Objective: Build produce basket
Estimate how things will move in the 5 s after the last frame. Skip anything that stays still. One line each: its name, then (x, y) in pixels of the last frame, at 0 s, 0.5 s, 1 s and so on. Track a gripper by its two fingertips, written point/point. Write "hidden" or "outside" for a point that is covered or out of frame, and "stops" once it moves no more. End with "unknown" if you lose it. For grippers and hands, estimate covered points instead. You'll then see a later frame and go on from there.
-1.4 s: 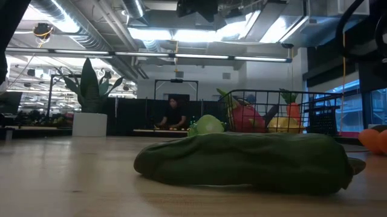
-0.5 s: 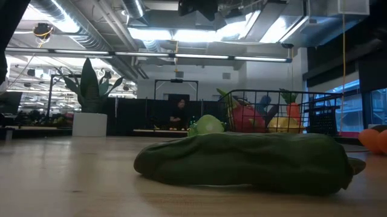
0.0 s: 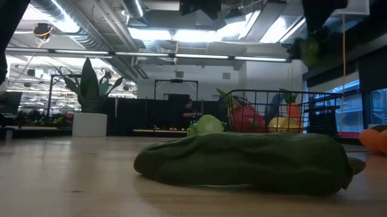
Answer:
dark green leafy vegetable: (309, 51) (311, 74) (313, 97) (314, 117) (314, 126) (314, 131) stops
orange fruit cluster: (377, 141) (377, 141) (377, 141) (377, 141) (377, 141) (377, 141) (377, 141) (377, 141) (376, 140) (365, 130) (314, 82)
robot's left gripper: (220, 17)/(222, 11) (230, 12)/(233, 5) (231, 19)/(235, 14) (227, 25)/(231, 21) (227, 25)/(231, 22) (216, 33)/(220, 29) (213, 29)/(217, 26) stops
robot's right gripper: (315, 36)/(315, 36) (303, 46)/(303, 46) (307, 84)/(307, 84) (310, 103)/(310, 103) (305, 106)/(307, 104) (313, 73)/(314, 74) (380, 64)/(382, 69) outside outside outside (329, 68)/(329, 68)

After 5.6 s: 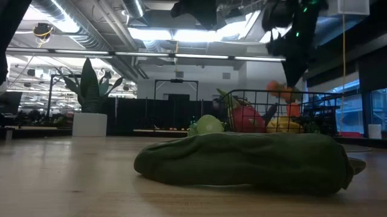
orange fruit cluster: (283, 92) (286, 109) (284, 115) stops
long light green lettuce: (206, 128) (206, 128) (206, 128) (206, 128) (206, 128) (206, 128) (206, 128) (205, 127) (204, 126) (191, 129) (185, 123)
robot's left gripper: (214, 28)/(218, 25) (214, 27)/(218, 23) (210, 30)/(214, 26) (195, 59)/(201, 57) (194, 109)/(201, 106) (186, 126)/(193, 124) (188, 131)/(194, 129) (190, 137)/(197, 135) (188, 146)/(194, 144) (190, 136)/(190, 136) (190, 97)/(190, 97)
robot's right gripper: (291, 88)/(291, 88) (296, 106)/(297, 106) (294, 99)/(296, 99) (293, 58)/(295, 60) (294, 31)/(294, 34) (289, 27)/(290, 30) (288, 26)/(289, 29) (285, 24)/(285, 27) stops

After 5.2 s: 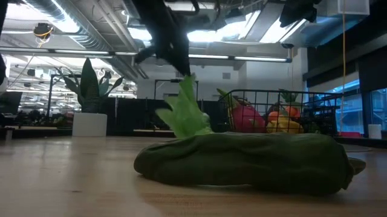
long light green lettuce: (186, 118) (187, 63) (215, 25) (247, 31) (262, 49) (271, 67) (270, 77) stops
robot's left gripper: (191, 77)/(191, 77) (202, 24)/(202, 24) outside outside (264, 11)/(264, 11) (264, 33)/(264, 33) (255, 49)/(255, 49) (255, 52)/(257, 51) (249, 46)/(253, 44) (234, 18)/(238, 15) (197, 6)/outside
robot's right gripper: (283, 23)/(284, 26) (283, 23)/(284, 26) (283, 26)/(284, 29) (275, 30)/(276, 32) (267, 30)/(269, 32) (267, 29)/(268, 31) (267, 29)/(268, 31) (267, 29)/(268, 31) (276, 9)/(277, 12) outside outside

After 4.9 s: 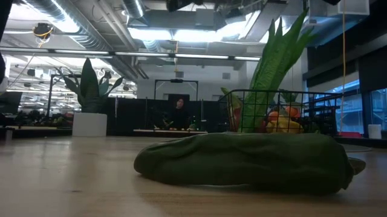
long dark green pepper: (248, 163) (248, 163) (248, 163) (248, 163) (248, 163) (248, 163) (247, 163) (242, 152) (235, 103) (229, 55) (227, 24)
robot's left gripper: (206, 4)/outside (180, 2)/outside (179, 30)/(174, 17) (188, 25)/(182, 10) (203, 37)/(202, 12) (207, 107)/(196, 90) (214, 149)/(201, 148) (238, 182)/(233, 196) (236, 178)/(236, 185) (239, 96)/(239, 94) (234, 25)/(238, 22)

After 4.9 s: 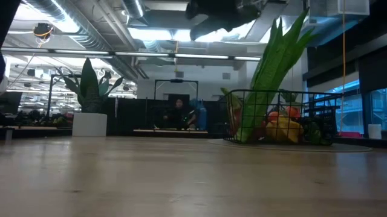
long dark green pepper: (225, 22) (236, 33) (242, 71) (243, 104) hidden hidden hidden hidden hidden hidden hidden
robot's left gripper: (235, 29)/(238, 25) (242, 33)/(246, 30) (247, 68)/(250, 66) (244, 94)/(246, 92) (240, 99)/(244, 97) stops
robot's right gripper: outside outside outside/(299, 1) outside/(296, 3) outside/(296, 3) outside/(296, 3) outside/(296, 2) outside outside outside outside

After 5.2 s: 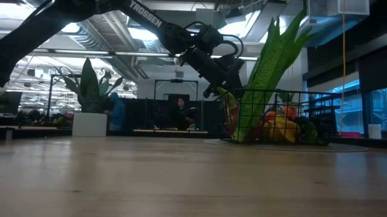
robot's left gripper: (240, 98)/(246, 95) (240, 99)/(247, 94) (238, 67)/(246, 64) (238, 36)/(244, 28) (238, 15)/(246, 6) (235, 14)/(241, 3) outside outside stops

